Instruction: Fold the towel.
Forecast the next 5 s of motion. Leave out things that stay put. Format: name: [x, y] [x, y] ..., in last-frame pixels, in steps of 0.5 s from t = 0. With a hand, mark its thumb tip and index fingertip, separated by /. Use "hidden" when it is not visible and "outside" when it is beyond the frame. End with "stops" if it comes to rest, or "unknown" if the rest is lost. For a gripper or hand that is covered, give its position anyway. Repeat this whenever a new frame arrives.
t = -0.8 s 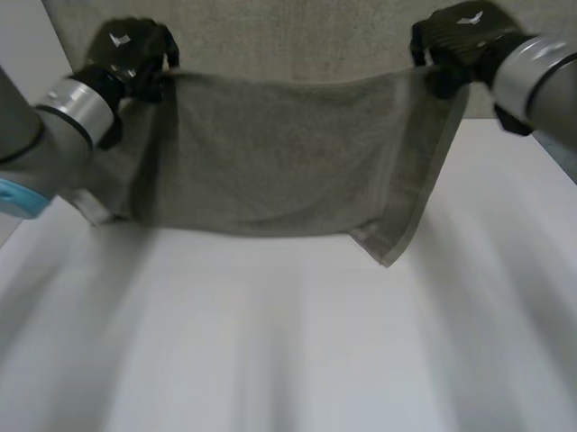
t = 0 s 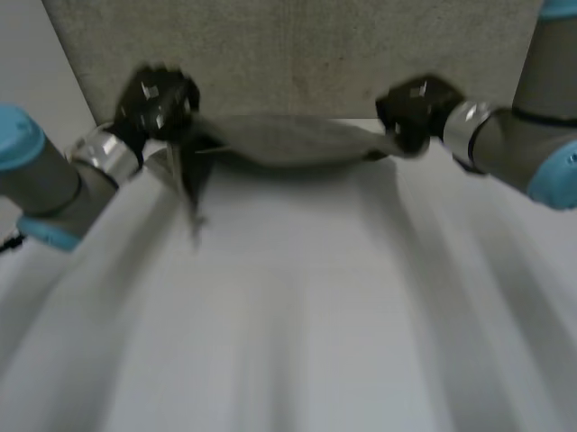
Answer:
gray towel: [270, 146] [293, 174] [314, 194] [318, 199] [316, 217] [317, 232] [315, 240] [314, 245] [309, 242] [368, 254] [358, 260]
left robot hand: [188, 127]/[195, 109] [182, 190]/[188, 172] [170, 230]/[176, 212] [130, 194]/[137, 179] [107, 177]/[114, 163] [165, 185]/[171, 172] [157, 206]/[167, 163] [158, 227]/[164, 164] [149, 221]/[151, 157] stops
right robot hand: [399, 144]/[389, 130] [453, 170]/[445, 156] [503, 189]/[496, 175] [531, 178]/[524, 163] [539, 173]/[531, 158] [486, 189]/[477, 174] [489, 238]/[465, 189] [481, 304]/[452, 235] [477, 279]/[464, 257] [492, 202]/[481, 184] [350, 230]/[341, 213]

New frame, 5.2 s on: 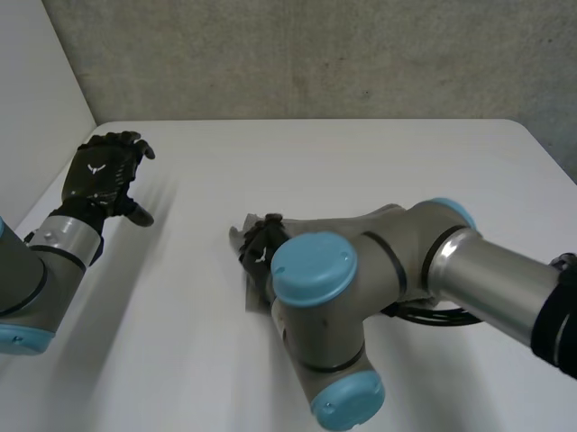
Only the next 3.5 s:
gray towel: [335, 262] [330, 261] [328, 259] [315, 263] [302, 267] stops
left robot hand: [150, 222]/[152, 158] [163, 231]/[168, 166] [169, 229]/[173, 164] [214, 252]/[220, 185] [259, 274]/[267, 207] [258, 289]/[264, 225] [223, 216]/[236, 145] [180, 164]/[182, 91]
right robot hand: [252, 270]/[243, 251] [424, 304]/[393, 238] [424, 261]/[412, 238] [392, 277]/[374, 233] [360, 293]/[335, 228] [349, 296]/[325, 228] [385, 220]/[369, 137] [460, 155]/[465, 58]

